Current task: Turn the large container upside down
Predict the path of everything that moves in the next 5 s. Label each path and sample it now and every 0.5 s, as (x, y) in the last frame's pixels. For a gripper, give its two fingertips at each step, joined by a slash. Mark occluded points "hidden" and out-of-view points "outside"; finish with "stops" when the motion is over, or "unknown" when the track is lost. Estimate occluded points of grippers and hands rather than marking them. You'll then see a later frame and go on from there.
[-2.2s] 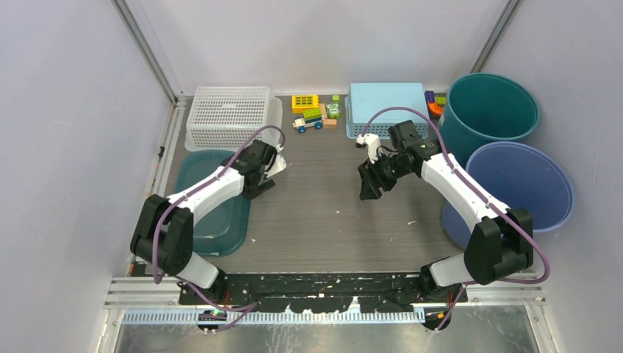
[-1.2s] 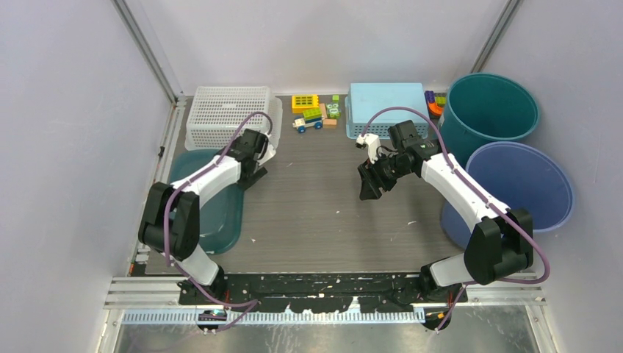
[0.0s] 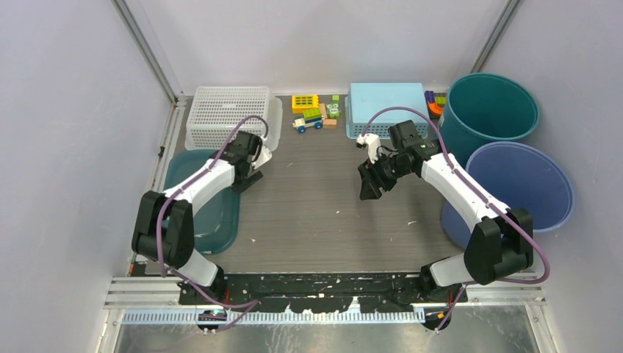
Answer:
robot's left gripper: (215, 163)/(232, 185) (212, 173)/(229, 196) (206, 184)/(223, 208) (212, 167)/(234, 189) (218, 155)/(240, 176) (213, 150)/(233, 169) (209, 148)/(229, 166) (209, 146)/(230, 164) (229, 140)/(254, 160) (236, 181)/(257, 205) (241, 198)/(259, 224)
robot's right gripper: (361, 197)/(370, 188) (361, 197)/(370, 188) (361, 197)/(370, 188) (361, 197)/(370, 188) (361, 197)/(370, 187) (361, 197)/(370, 187) (361, 197)/(370, 187) (361, 196)/(370, 187) (371, 180)/(383, 167) (411, 143)/(444, 125) (442, 115)/(476, 101)

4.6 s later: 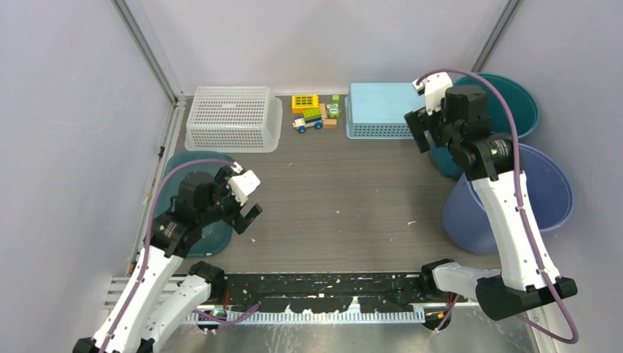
large teal bucket: (484, 124) (484, 124) (484, 124) (483, 125) (488, 117) (482, 91) (402, 88) (342, 143) (321, 171) (320, 186) (318, 191)
robot's left gripper: (237, 188)/(257, 213) (242, 199)/(260, 226) (242, 203)/(260, 229) stops
robot's right gripper: (424, 133)/(459, 116) (445, 117)/(477, 104) (445, 125)/(464, 118) (450, 123)/(454, 121) (454, 116)/(456, 116) (459, 92)/(461, 91) (405, 94)/(406, 94) (362, 136)/(363, 136) (346, 158)/(346, 158) (346, 173)/(348, 172) (354, 182)/(360, 179)

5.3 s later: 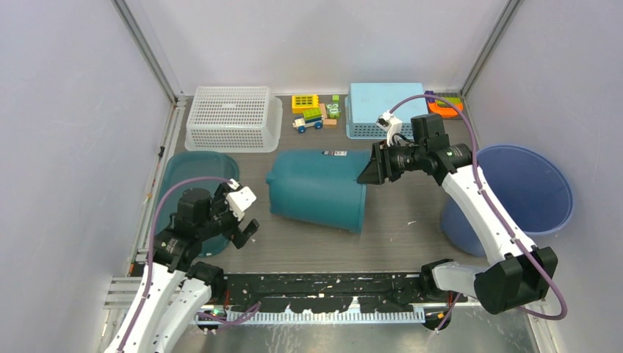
large teal bucket: (318, 190) (323, 191) (325, 194) (326, 194) (330, 192) (338, 198) (339, 198) (341, 197) (341, 195) stops
robot's left gripper: (238, 204)/(257, 228) (234, 164)/(258, 185) (247, 149)/(272, 167) (261, 160)/(282, 177) (264, 162)/(284, 180) (258, 168)/(277, 189) (264, 187)/(277, 212) (276, 186)/(286, 205) (282, 196)/(286, 206) (280, 189)/(284, 196) (278, 183)/(283, 190)
robot's right gripper: (359, 179)/(367, 176) (366, 180)/(371, 176) (370, 188)/(383, 179) (369, 167)/(382, 163) (372, 160)/(375, 159) (376, 162)/(378, 162) (375, 162)/(376, 161) (374, 160)/(376, 160) stops

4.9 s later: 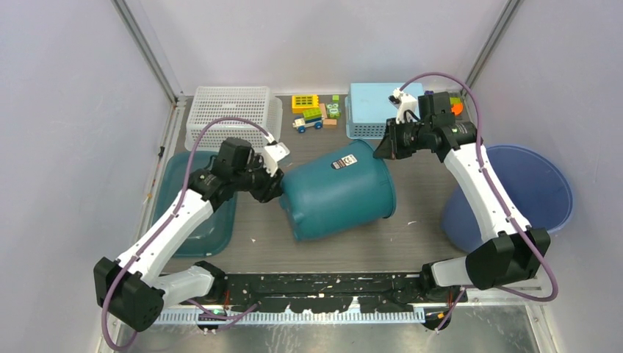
large teal bucket: (339, 191) (337, 195) (338, 196) (338, 197) (338, 198) (338, 197) (336, 197) (332, 195) (333, 188) (319, 178) (306, 181)
robot's left gripper: (278, 185)/(283, 192) (289, 165)/(296, 175) (276, 171)/(286, 201) (272, 184)/(279, 214) (278, 186)/(284, 212) (278, 195)/(282, 206) (278, 201)/(283, 211) (274, 192)/(280, 201) (280, 176)/(286, 185) (295, 143)/(295, 144) (301, 136)/(302, 137)
robot's right gripper: (374, 156)/(376, 156) (369, 159)/(370, 159) (370, 161)/(371, 161) (371, 162)/(372, 162) (367, 164)/(372, 162) (370, 165)/(373, 163) (367, 163)/(370, 162) (367, 161)/(370, 159) (373, 155)/(375, 154) (374, 171)/(375, 172) (364, 179)/(365, 179)

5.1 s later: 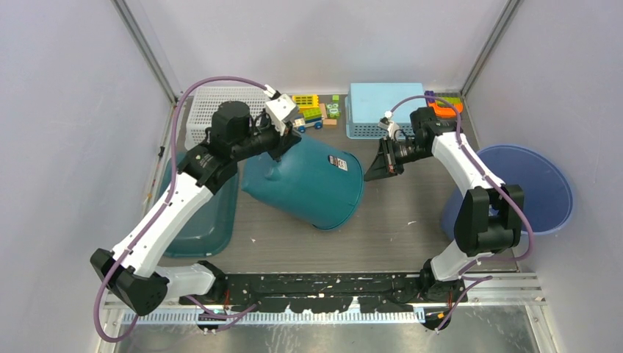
large teal bucket: (304, 181) (270, 182) (256, 163) (253, 157) (252, 157) (252, 158) (285, 177) (321, 184) (333, 185) stops
shallow translucent teal tub: (197, 204) (186, 204) (172, 204) stops
robot's left gripper: (301, 137)/(302, 138) (306, 144)/(306, 145) (296, 137)/(298, 138) (222, 116)/(229, 119) (194, 123)/(199, 124) (161, 146)/(166, 146) (178, 167)/(191, 168) (219, 182)/(232, 188) (209, 179)/(233, 188) (211, 189)/(235, 196) (208, 182)/(233, 188)
robot's right gripper: (364, 179)/(364, 179) (364, 180)/(364, 180) (365, 171)/(368, 171) (315, 140)/(325, 135) (284, 126)/(293, 126) (280, 139)/(282, 139) (305, 160)/(305, 160) (359, 163)/(359, 163) (366, 169)/(366, 169) stops

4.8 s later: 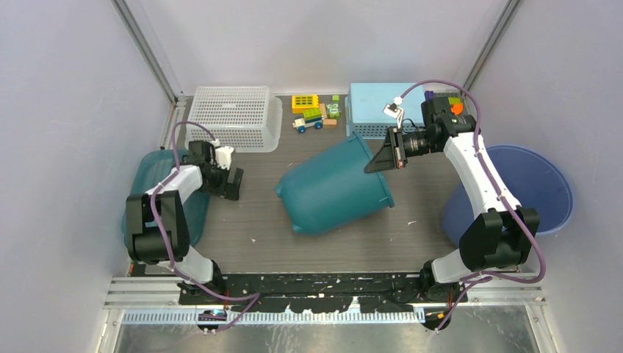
shallow translucent teal tub: (169, 203) (169, 202) (169, 202) (169, 202) (171, 202) (179, 202) (186, 203) (189, 204) (192, 204) (197, 205) (199, 205)
robot's left gripper: (213, 191)/(237, 197) (173, 149)/(203, 152) (146, 168)/(147, 168) (130, 173)/(130, 173) (128, 183)/(129, 183) (128, 186)/(129, 186) (140, 191)/(140, 191) (144, 194)/(144, 193) (150, 195)/(150, 195) (156, 194)/(157, 194) (145, 180)/(149, 179)

